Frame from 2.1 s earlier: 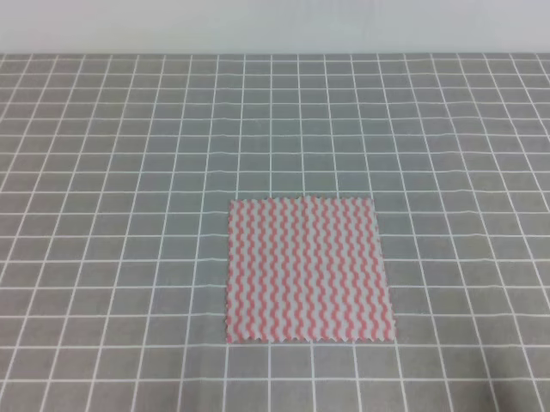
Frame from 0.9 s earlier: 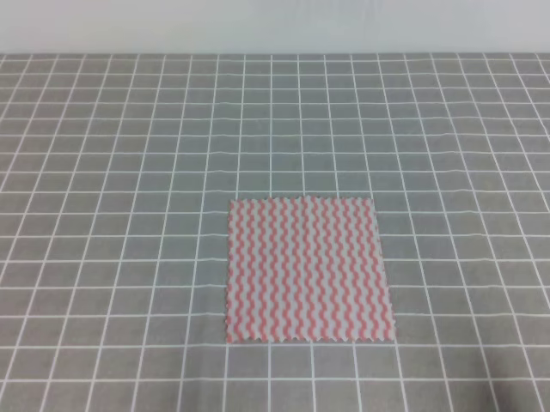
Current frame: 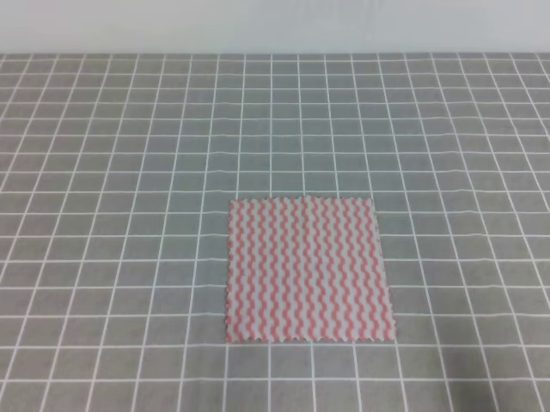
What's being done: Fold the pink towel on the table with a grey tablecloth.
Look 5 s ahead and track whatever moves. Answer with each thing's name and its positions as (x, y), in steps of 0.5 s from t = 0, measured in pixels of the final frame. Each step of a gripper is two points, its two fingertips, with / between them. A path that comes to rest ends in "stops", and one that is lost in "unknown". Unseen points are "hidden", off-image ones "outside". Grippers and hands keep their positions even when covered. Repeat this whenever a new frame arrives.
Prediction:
left gripper: outside outside outside outside (191, 293)/(189, 306) (233, 299)/(228, 314) (236, 300)/(231, 316) stops
right gripper: outside outside outside outside (442, 314)/(440, 331) (385, 330)/(385, 348) (379, 320)/(378, 343) (371, 314)/(374, 340) (370, 311)/(374, 338) (365, 306)/(371, 333) (363, 308)/(371, 332)

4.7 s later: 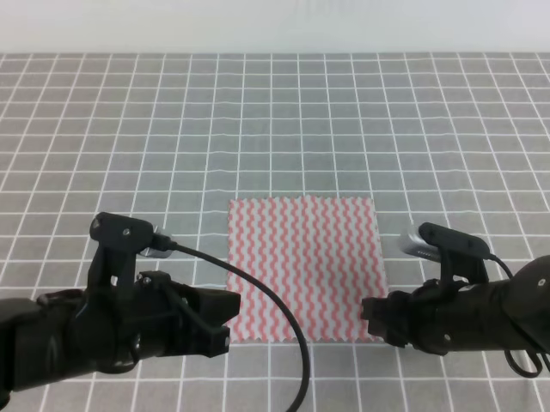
pink and white zigzag towel: (307, 270) (307, 270) (307, 270) (307, 270) (307, 270) (307, 270) (307, 270) (307, 270) (304, 268) (300, 262) (296, 253)
left gripper: (239, 300)/(233, 317) (239, 301)/(233, 317) (240, 301)/(233, 317) (241, 303)/(233, 320) (242, 306)/(234, 322) (244, 307)/(235, 324) (246, 308)/(235, 325) (246, 308)/(235, 325) (246, 308)/(235, 327) (253, 318)/(242, 334) (252, 322)/(261, 339)
right gripper: (363, 305)/(370, 331) (363, 309)/(372, 333) (363, 314)/(375, 334) (363, 315)/(377, 335) (365, 310)/(381, 330) (364, 308)/(378, 328) (363, 308)/(372, 330) (367, 311)/(382, 330) (351, 289)/(366, 308) (336, 260)/(351, 276) (335, 228)/(350, 244)

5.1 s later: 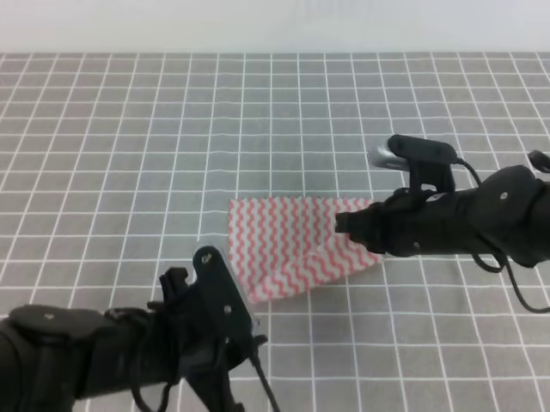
pink and white zigzag towel: (296, 251) (295, 253) (295, 253) (295, 253) (295, 253) (297, 249) (301, 242) (304, 238) (305, 235) stops
left gripper: (251, 322)/(265, 340) (233, 308)/(238, 323) (247, 305)/(268, 334) (244, 307)/(255, 335) (243, 308)/(247, 323) (243, 289)/(247, 299) (242, 256)/(250, 267) (244, 234)/(252, 244) (245, 227)/(253, 236) (243, 224)/(249, 232) (245, 215)/(251, 222)
right gripper: (336, 221)/(351, 238) (333, 228)/(348, 244) (333, 231)/(348, 246) (333, 231)/(348, 246) (333, 231)/(348, 247) (337, 224)/(352, 240) (344, 212)/(358, 229) (345, 203)/(359, 223) (352, 196)/(366, 218) stops

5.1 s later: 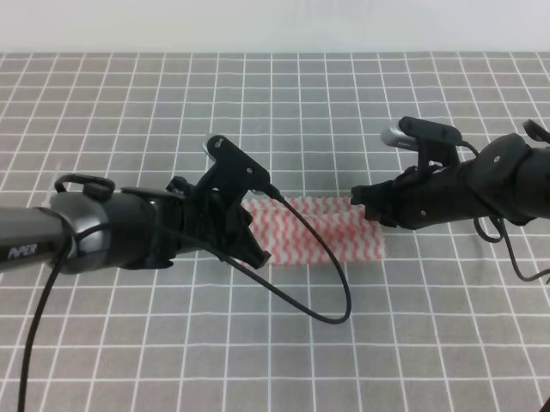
left gripper: (246, 213)/(252, 220) (246, 213)/(252, 220) (246, 213)/(252, 220) (246, 213)/(253, 221) (252, 210)/(261, 219) (257, 207)/(269, 217) (252, 209)/(269, 230) (252, 209)/(269, 230) (263, 203)/(278, 226) (277, 195)/(289, 221) (290, 188)/(299, 216)
right gripper: (352, 194)/(366, 216) (350, 194)/(365, 217) (349, 194)/(364, 217) (348, 194)/(363, 217) (348, 194)/(362, 218) (348, 195)/(362, 218) (347, 191)/(360, 216) (357, 157)/(359, 182) (352, 158)/(353, 185) (343, 169)/(346, 197) (335, 179)/(339, 210)

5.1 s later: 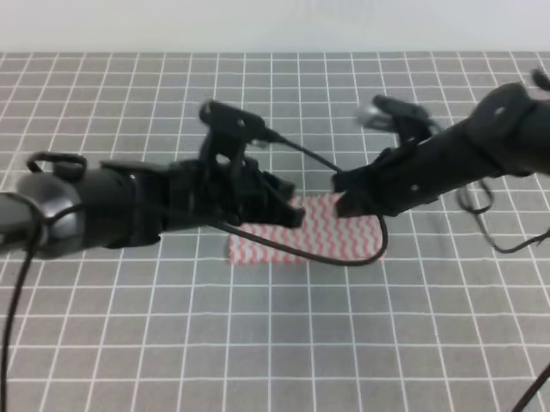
left gripper: (293, 186)/(302, 215) (292, 231)/(304, 251) (284, 241)/(295, 258) (275, 244)/(283, 257) (266, 246)/(271, 256) (265, 235)/(268, 245) (267, 221)/(266, 231) stops
right gripper: (333, 181)/(338, 212) (312, 215)/(322, 246) (308, 221)/(319, 251) (308, 219)/(318, 249) (308, 217)/(318, 248) (324, 205)/(337, 240) (345, 191)/(360, 230) (349, 186)/(364, 223) (350, 183)/(364, 218) (348, 187)/(362, 222) (348, 188)/(366, 224)

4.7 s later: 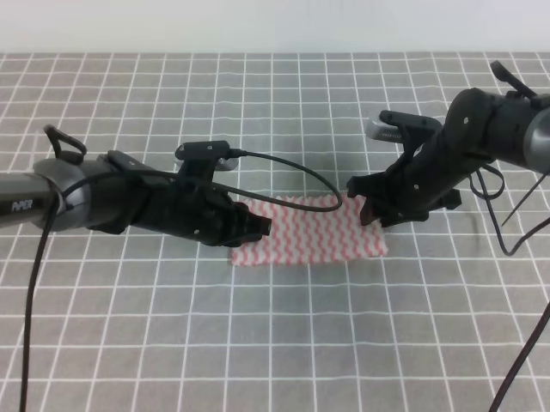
pink and white zigzag towel: (308, 229) (308, 229) (302, 228) (293, 229) (284, 231) (281, 232) (282, 232) (277, 234) stops
left gripper: (270, 221)/(269, 232) (270, 221)/(269, 232) (271, 223)/(270, 233) (262, 218)/(260, 229) (247, 211)/(244, 226) (243, 212)/(240, 228) (247, 218)/(247, 235) (248, 220)/(248, 237) (245, 215)/(245, 230) (234, 201)/(234, 214) (238, 213)/(237, 225)
right gripper: (348, 187)/(362, 222) (347, 189)/(368, 226) (334, 168)/(347, 207) (322, 151)/(326, 193) (304, 153)/(307, 193) (296, 156)/(299, 195) (295, 157)/(298, 197) (272, 164)/(277, 202) (262, 168)/(268, 205) stops

